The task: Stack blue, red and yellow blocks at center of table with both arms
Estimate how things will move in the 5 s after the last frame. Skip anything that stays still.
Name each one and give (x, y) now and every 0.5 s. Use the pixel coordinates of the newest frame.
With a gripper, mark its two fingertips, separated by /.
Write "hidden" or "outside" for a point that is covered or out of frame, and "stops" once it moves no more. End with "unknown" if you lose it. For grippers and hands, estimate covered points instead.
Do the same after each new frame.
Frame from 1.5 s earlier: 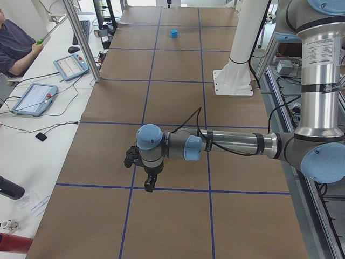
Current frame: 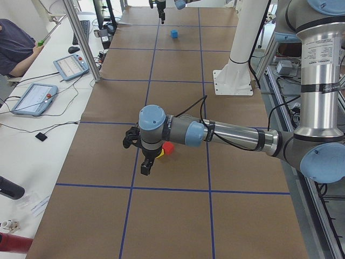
blue block: (174, 33) (174, 33) (174, 33) (174, 33) (169, 30) (163, 27) (163, 46) (163, 65) (164, 71) (165, 77) (165, 80)
robot's right gripper: (162, 25)/(160, 19) (168, 31)/(165, 26) (171, 35)/(168, 30) (173, 36)/(170, 32) (173, 35)/(171, 33) (163, 29)/(162, 26) (155, 47)/(155, 44) (162, 70)/(163, 66) (163, 78)/(164, 73) (163, 80)/(164, 76) (161, 81)/(163, 74)

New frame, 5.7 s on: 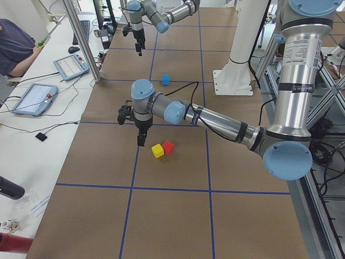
red block: (168, 147) (168, 147) (168, 147) (168, 147) (168, 147) (168, 147) (168, 144) (169, 140) (169, 136) (168, 114) (166, 89)
robot's left gripper: (142, 146)/(146, 130) (157, 141)/(156, 127) (167, 149)/(164, 136) (171, 148)/(164, 136) (171, 150)/(164, 138) (170, 153)/(163, 142) (169, 154)/(163, 143) (170, 154)/(164, 144) (170, 143)/(166, 137) (168, 117)/(166, 110) (168, 83)/(169, 78)
robot's right gripper: (141, 57)/(144, 50) (140, 40)/(141, 34) (143, 39)/(143, 33) (143, 40)/(143, 34) (143, 40)/(144, 34) (144, 41)/(144, 34) (144, 41)/(144, 34) (144, 41)/(144, 35) (144, 41)/(144, 35) (144, 40)/(144, 34) (143, 31)/(143, 26)

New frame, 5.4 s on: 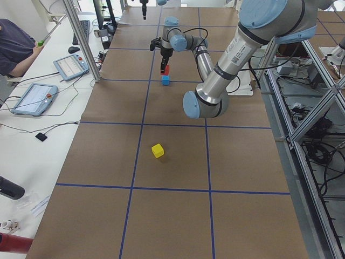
robot's left gripper: (163, 74)/(165, 69) (162, 75)/(163, 71) (161, 75)/(162, 70) (162, 77)/(162, 73) (162, 78)/(163, 73) (163, 78)/(163, 73) (163, 78)/(164, 72) (162, 74)/(163, 66) (155, 90)/(159, 81) (151, 126)/(156, 116) (154, 144)/(154, 131)
robot's right gripper: (144, 21)/(145, 16) (150, 15)/(150, 11) (155, 14)/(155, 10) stops

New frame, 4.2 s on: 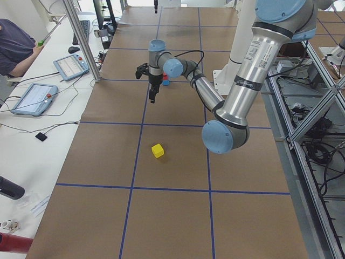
yellow block: (157, 151) (157, 151) (157, 151) (157, 151) (157, 151) (157, 151) (156, 142) (155, 127) (155, 110) (158, 91) (161, 72)
robot's left gripper: (153, 103)/(157, 94) (152, 137)/(157, 125) (153, 148)/(151, 135) (153, 153)/(150, 140) (157, 154)/(154, 142) (159, 156)/(155, 144) (158, 155)/(156, 147) (157, 141)/(156, 134) (155, 105)/(155, 99) (161, 78)/(161, 73) (163, 71)/(162, 67)

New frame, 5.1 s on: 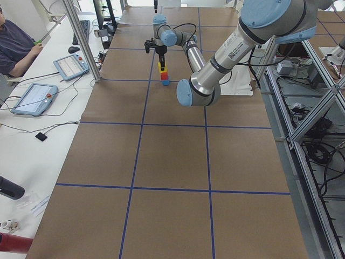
robot's left gripper: (163, 71)/(162, 67) (162, 72)/(161, 68) (163, 72)/(163, 68) (165, 72)/(164, 68) (165, 73)/(164, 66) (164, 71)/(163, 63) (162, 85)/(163, 75) (143, 122)/(150, 111) (137, 165)/(147, 151) (140, 187)/(148, 170) (141, 188)/(148, 170)
robot's right gripper: (156, 14)/(155, 10) (156, 14)/(155, 10) (156, 14)/(155, 10) (156, 14)/(155, 10) (156, 14)/(155, 10) (155, 14)/(155, 9) (155, 11)/(155, 7) (156, 9)/(156, 5) (160, 10)/(161, 6) (163, 10)/(164, 6) (165, 10)/(165, 6)

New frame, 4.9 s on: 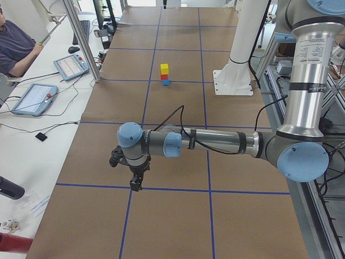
robot's left gripper: (140, 188)/(147, 170) (141, 187)/(148, 169) (139, 184)/(147, 166) (139, 182)/(146, 164) (139, 181)/(146, 164) (142, 187)/(149, 169) (141, 188)/(148, 169) (140, 187)/(146, 168) stops
robot's right gripper: (165, 10)/(165, 6) (164, 9)/(165, 5) (165, 6)/(166, 3) (164, 5)/(165, 0) (165, 5)/outside (166, 5)/(166, 0) (165, 5)/(166, 0) (165, 5)/(166, 0) (166, 5)/(167, 1) (167, 6)/(168, 1) (170, 6)/(171, 1)

